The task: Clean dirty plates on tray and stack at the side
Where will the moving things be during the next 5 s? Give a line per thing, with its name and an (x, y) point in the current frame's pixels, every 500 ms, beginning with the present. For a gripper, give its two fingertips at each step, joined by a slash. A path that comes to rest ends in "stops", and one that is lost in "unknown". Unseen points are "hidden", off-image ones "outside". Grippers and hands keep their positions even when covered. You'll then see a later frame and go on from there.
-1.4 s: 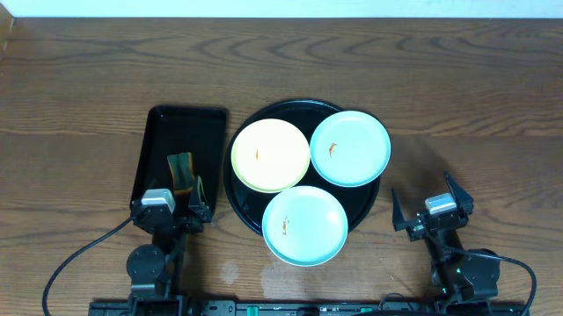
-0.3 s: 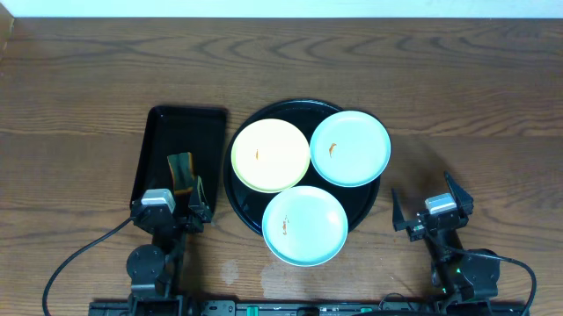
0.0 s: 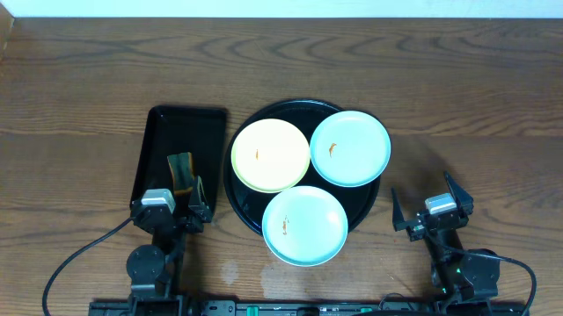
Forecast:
orange and green sponge: (181, 173) (181, 173) (181, 173) (181, 173) (182, 174) (183, 175) (184, 175) (185, 175) (186, 174) (187, 177) (189, 183)
robot's left gripper: (157, 180)/(198, 179) (163, 175)/(203, 176) (154, 149)/(199, 153) (168, 132)/(209, 131) (173, 165)/(194, 159) (189, 177)/(190, 176) (174, 166)/(195, 161) (175, 166)/(185, 163) (176, 163)/(196, 160) (185, 180)/(194, 178) (188, 183)/(190, 183)
robot's right gripper: (393, 189)/(442, 174) (392, 189)/(440, 173) (392, 185)/(443, 161) (377, 135)/(418, 124) (344, 146)/(371, 140) (341, 155)/(370, 147) (342, 154)/(371, 146) (341, 151)/(371, 143) (340, 151)/(371, 143) (340, 151)/(371, 142) (343, 137)/(365, 131)

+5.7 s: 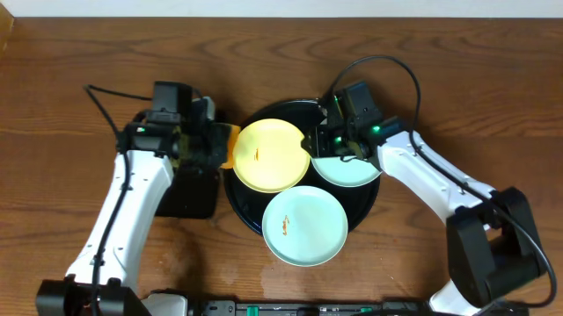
yellow plate: (270, 155) (269, 163) (268, 171) (267, 179) (270, 186) (267, 178) (269, 167) (269, 164) (269, 162) (269, 164) (267, 167)
light blue plate: (350, 148) (342, 142) (334, 135) (326, 128) (318, 125) (321, 122) (332, 121) stops
light blue plate: (304, 226) (314, 225) (324, 225) (334, 225) (346, 219) (346, 219) (344, 219) (341, 220) (336, 221) (335, 217) (334, 216)
orange and green sponge: (225, 146) (234, 147) (242, 148) (251, 149) (251, 149) (250, 154) (256, 159) (265, 160) (262, 154) hidden hidden
rectangular black tray: (179, 162) (179, 162) (179, 162) (179, 162) (179, 162) (179, 162) (179, 162) (179, 162) (177, 162) (170, 162) (168, 162)
robot's left gripper: (222, 152)/(224, 152) (233, 149)/(235, 149) (241, 153)/(242, 153) (247, 154)/(249, 154) (247, 154)/(249, 154) (245, 160)/(247, 160) (248, 153)/(250, 153) (264, 173)/(266, 173) (236, 154)/(237, 154) (217, 149)/(219, 149) (178, 142)/(179, 142)
robot's right gripper: (301, 143)/(314, 142) (296, 141)/(308, 136) (301, 146)/(308, 145) (292, 154)/(302, 153) (307, 174)/(319, 174) (305, 176)/(305, 176) (306, 174)/(306, 174) (306, 174)/(306, 174) (304, 172)/(304, 172) (304, 172)/(304, 172) (301, 165)/(301, 165)

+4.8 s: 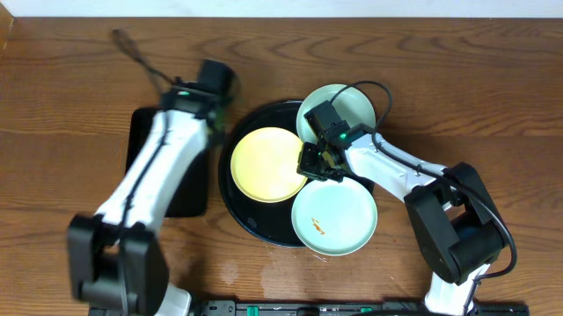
yellow plate: (269, 165) (263, 169) (268, 169) (276, 158) (280, 154) (280, 154) (281, 157) (287, 144) (285, 132) (283, 125) (285, 121)
robot's left gripper: (188, 138)/(190, 138) (177, 167)/(182, 165) (179, 176)/(208, 166) (174, 165)/(207, 154) stops
robot's right gripper: (306, 171)/(306, 171) (299, 165)/(299, 165) (304, 152)/(304, 152) (317, 132)/(317, 132) (319, 130)/(329, 126) (310, 135)/(324, 130) (312, 139)/(312, 139) (323, 127)/(323, 127) (323, 117)/(323, 117) (314, 113)/(314, 113) (316, 113)/(316, 113)

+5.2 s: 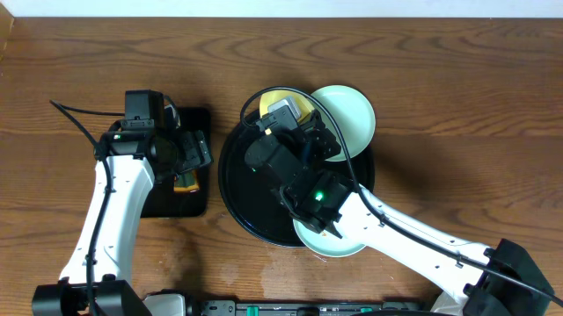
yellow plate: (286, 119) (285, 119) (309, 120) (393, 118) (456, 135) (462, 150) stops
light blue plate: (336, 123) (336, 123) hidden (336, 123) (336, 123) (336, 123) (336, 123) (344, 120) (360, 115) (369, 126) (355, 131)
robot's right gripper: (316, 113)/(316, 113) (316, 113)/(316, 113) (331, 124)/(331, 124) (450, 117)/(450, 117) (499, 161)/(499, 161) (470, 135)/(485, 149) (361, 117)/(380, 113) (372, 126)/(374, 125) (344, 139)/(346, 138) (336, 140)/(342, 138) (286, 147)/(295, 140)

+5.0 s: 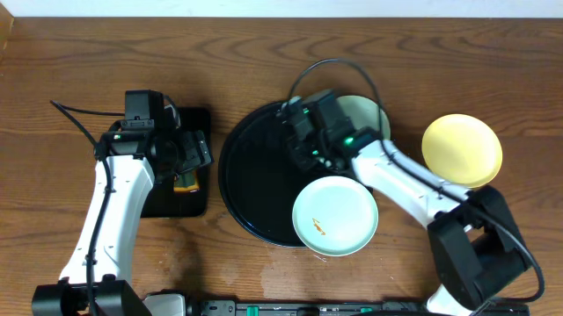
light blue plate: (354, 131) (343, 139) (342, 138) (336, 139) (327, 145) (320, 141) stops
light blue plate: (335, 216) (335, 216) (334, 218) (326, 224) (321, 224) stops
orange and green sponge: (185, 172) (185, 172) (185, 172) (185, 172) (185, 172) (185, 172) (185, 173) (186, 174) (186, 175) (187, 177) (198, 165)
robot's left gripper: (175, 165)/(209, 153) (175, 165)/(209, 153) (175, 165)/(209, 153) (175, 165)/(209, 153) (174, 162)/(209, 151) (153, 172)/(191, 156) (185, 177)/(187, 177) (169, 166)/(195, 159) (186, 165)/(187, 164) (174, 172)/(191, 168) (188, 180)/(189, 179)
robot's right gripper: (282, 148)/(292, 141) (342, 123)/(356, 121) (369, 149)/(381, 152) (374, 143)/(374, 143) (356, 138)/(356, 138) stops

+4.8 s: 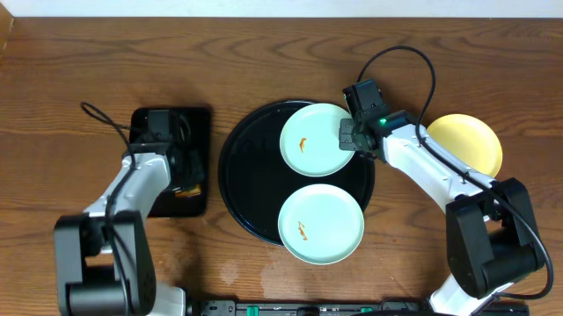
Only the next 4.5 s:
light blue plate: (318, 140) (318, 140) (317, 140) (317, 143) (302, 139) (294, 137) (295, 138) (298, 139) (301, 144) (303, 147)
light blue plate: (321, 224) (321, 224) (321, 224) (321, 224) (328, 221) (332, 219) (327, 220) (322, 222) (318, 223) (316, 224)
orange and green sponge: (187, 178) (214, 146) (255, 131) (322, 151) (309, 151) (301, 151) (302, 151) hidden hidden (178, 176)
robot's left gripper: (185, 178)/(192, 176) (187, 160)/(189, 160) (271, 122)/(273, 122) (320, 152)/(322, 152) (293, 144)/(295, 144) (290, 144)/(292, 144) (291, 144)/(293, 144) (261, 133)/(263, 133) (239, 122)/(241, 122) (172, 155)/(174, 154)
robot's right gripper: (356, 135)/(356, 135) (355, 134)/(355, 134) (353, 135)/(353, 135) (352, 136)/(352, 136) (351, 138)/(351, 138) (331, 134)/(336, 133) (333, 139)/(333, 139) (336, 141)/(336, 141) (339, 143)/(339, 143) (340, 144)/(340, 144)

